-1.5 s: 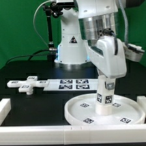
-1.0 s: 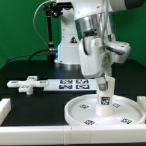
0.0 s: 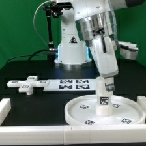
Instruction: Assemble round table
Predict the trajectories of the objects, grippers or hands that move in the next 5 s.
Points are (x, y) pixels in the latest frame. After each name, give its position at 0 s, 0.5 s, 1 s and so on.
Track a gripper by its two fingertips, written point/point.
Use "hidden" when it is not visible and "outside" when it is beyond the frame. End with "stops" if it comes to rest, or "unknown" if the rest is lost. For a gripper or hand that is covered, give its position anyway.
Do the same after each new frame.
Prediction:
gripper: (107, 83)/(111, 90) (99, 84)/(117, 87) (94, 85)/(119, 85) (95, 87)/(122, 83) (95, 89)/(119, 82) (98, 90)/(114, 82) (101, 93)/(108, 84) (102, 92)/(105, 85) (101, 92)/(104, 86) (99, 91)/(107, 86) (97, 90)/(112, 87)

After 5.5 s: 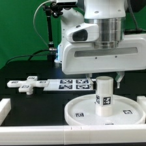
gripper: (97, 89)/(113, 88) (92, 90)/(118, 87) (74, 76)/(98, 73) (72, 78)/(96, 75) (43, 76)/(66, 73) (41, 78)/(63, 74) (30, 77)/(50, 73) (22, 77)/(40, 72) (18, 78)/(35, 72) (16, 81)/(33, 75) (18, 83)/(34, 77)

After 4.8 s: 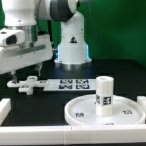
gripper: (17, 82)/(34, 77) (19, 85)/(35, 79) (19, 86)/(35, 79) (19, 86)/(35, 80) (19, 86)/(35, 80) (18, 87)/(34, 80) (18, 87)/(34, 80) (20, 87)/(36, 80) (20, 87)/(36, 79) (21, 87)/(36, 80) (21, 88)/(36, 81)

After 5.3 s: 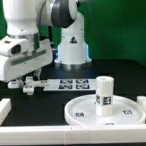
white cross-shaped table base: (29, 85) (36, 76) (51, 66) (68, 62) (81, 59) (90, 61) (96, 62) (99, 62) (103, 65) (105, 68) (105, 71)
gripper: (23, 87)/(33, 82) (25, 84)/(36, 78) (43, 67)/(56, 62) (49, 66)/(61, 60) (71, 62)/(84, 56) (83, 61)/(96, 55) (89, 63)/(102, 57) (94, 63)/(105, 57) (98, 67)/(109, 61) (99, 70)/(110, 64) (98, 75)/(109, 68)

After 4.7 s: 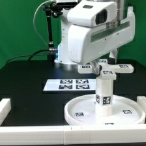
white cross-shaped table base: (105, 70) (104, 72) (104, 73) (105, 73) (105, 73) (105, 73) (106, 73) (106, 72) (107, 73) stops
gripper: (99, 72)/(110, 66) (98, 75)/(109, 69) (98, 75)/(109, 69) (98, 75)/(109, 69) (96, 74)/(113, 70) (97, 72)/(115, 72) (98, 72)/(115, 73) (100, 70)/(112, 73) (103, 71)/(110, 74) (103, 64)/(114, 68) (103, 63)/(118, 67)

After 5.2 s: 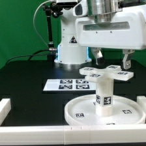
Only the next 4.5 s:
gripper: (103, 65)/(124, 68) (101, 67)/(128, 66) (98, 68)/(126, 65) (98, 69)/(121, 63) (102, 69)/(114, 62) (105, 71)/(108, 64) (110, 71)/(104, 64) (110, 74)/(101, 66) (109, 79)/(101, 71) (107, 79)/(101, 72)

